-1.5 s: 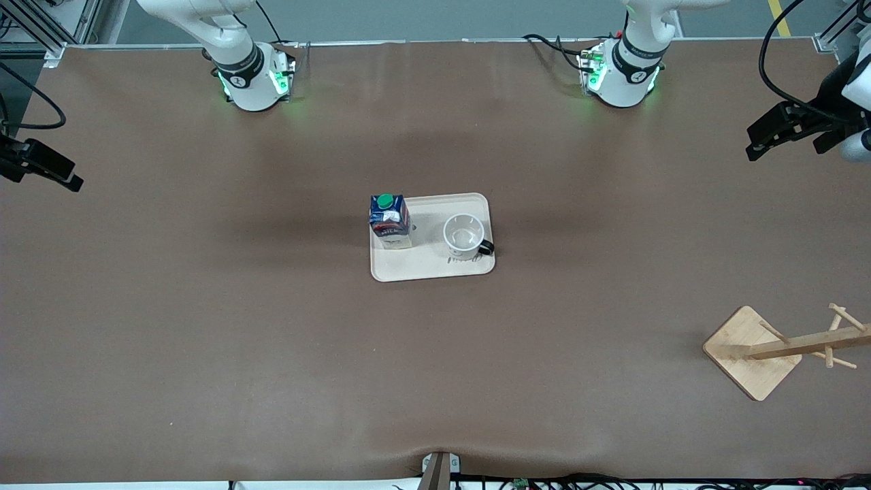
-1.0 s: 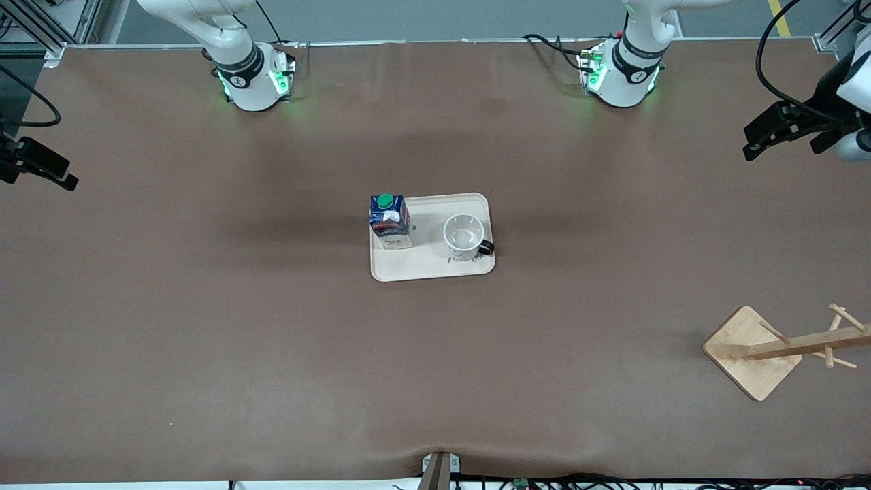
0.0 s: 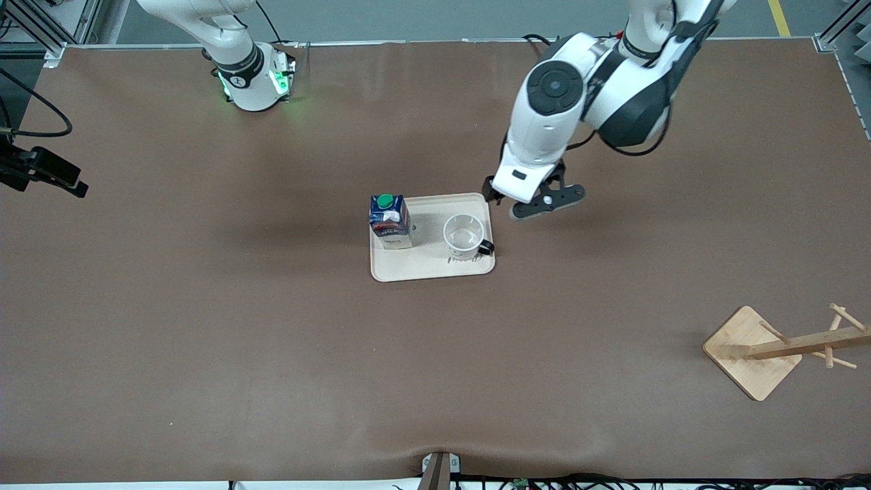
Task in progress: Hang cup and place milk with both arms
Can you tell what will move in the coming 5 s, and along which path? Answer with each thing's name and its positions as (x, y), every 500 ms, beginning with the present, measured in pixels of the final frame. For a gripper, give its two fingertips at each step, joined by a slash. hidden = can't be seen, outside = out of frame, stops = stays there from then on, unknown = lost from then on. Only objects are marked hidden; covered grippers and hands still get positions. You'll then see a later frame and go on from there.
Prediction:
white smiley mug: (465, 237) (465, 237) (465, 238) (465, 248) (535, 255) (668, 272) (784, 250) (810, 249) (813, 268) (822, 279) (829, 291)
robot's left gripper: (499, 199)/(540, 187) (470, 216)/(495, 198) (467, 222)/(477, 212) (475, 230)/(477, 228) (549, 235)/(551, 233) (692, 255)/(695, 253) (816, 235)/(819, 234) (841, 239)/(845, 239) (845, 259)/(848, 259) (857, 268)/(859, 269) (864, 283)/(870, 283)
robot's right gripper: (28, 187)/(83, 192) (40, 197)/(94, 202) (52, 206)/(105, 211) (78, 215)/(127, 219) (95, 220)/(144, 223) (167, 215)/(215, 210) (262, 228)/(306, 216) (340, 213)/(382, 210) (362, 204)/(403, 205) (372, 215)/(411, 214) (374, 213)/(403, 215)

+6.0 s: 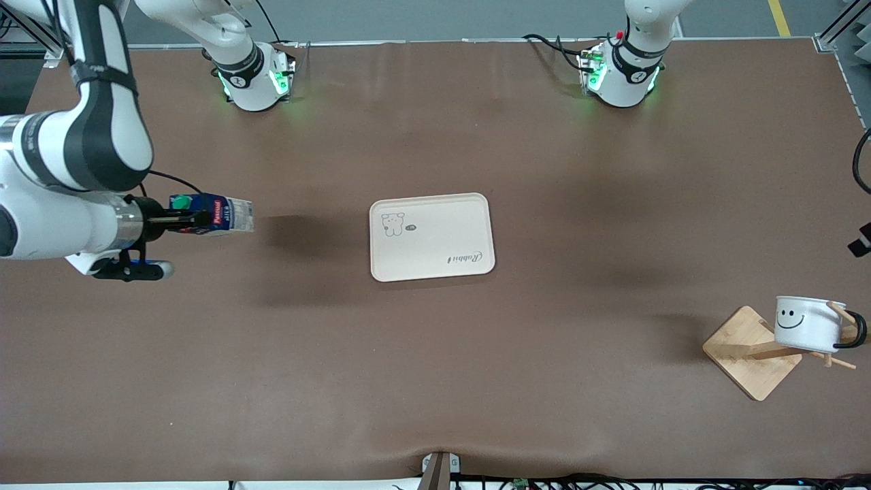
blue milk carton: (212, 215) (191, 217) (194, 218) (191, 218) (188, 218) (193, 213) stops
robot's left gripper: (856, 253)/outside (857, 213)/outside (807, 181)/(866, 172) (778, 171)/(837, 163) (767, 172)/(824, 165) (757, 182)/(813, 176) (758, 191)/(814, 185) (761, 198)/(816, 192) (771, 199)/(830, 191) stops
robot's right gripper: (181, 217)/(209, 217) (153, 219)/(177, 218) (163, 219)/(186, 218) (157, 218)/(180, 218) (154, 218)/(176, 219) (153, 218)/(177, 219) (140, 221)/(175, 223) (122, 223)/(158, 224) (83, 239)/(124, 240) (46, 237)/(92, 239) (32, 220)/(78, 222)

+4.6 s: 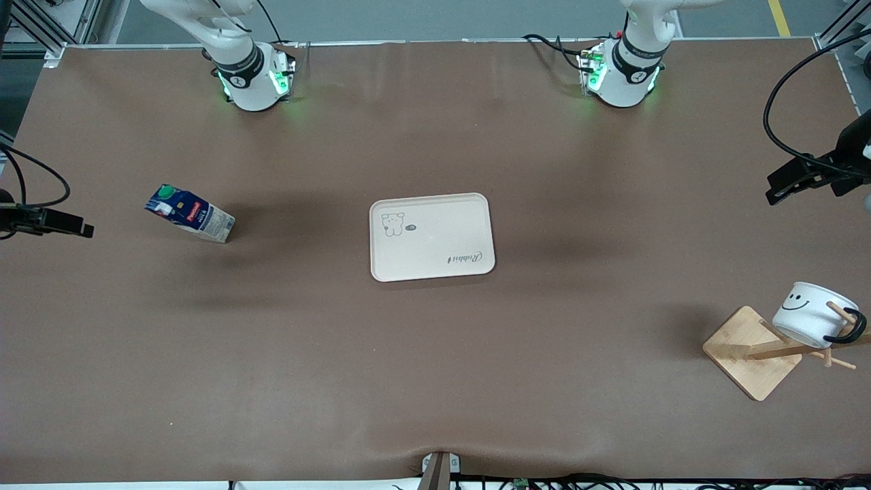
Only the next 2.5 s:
robot's left gripper: (772, 199)/(832, 191) (774, 200)/(834, 192) (775, 200)/(835, 192) (774, 200)/(834, 191) (760, 191)/(819, 184) (755, 181)/(813, 175)
robot's right gripper: (44, 231)/(90, 233) (24, 221)/(72, 223) outside/(41, 227) outside/(43, 192) outside/(52, 170) (5, 158)/(64, 165)

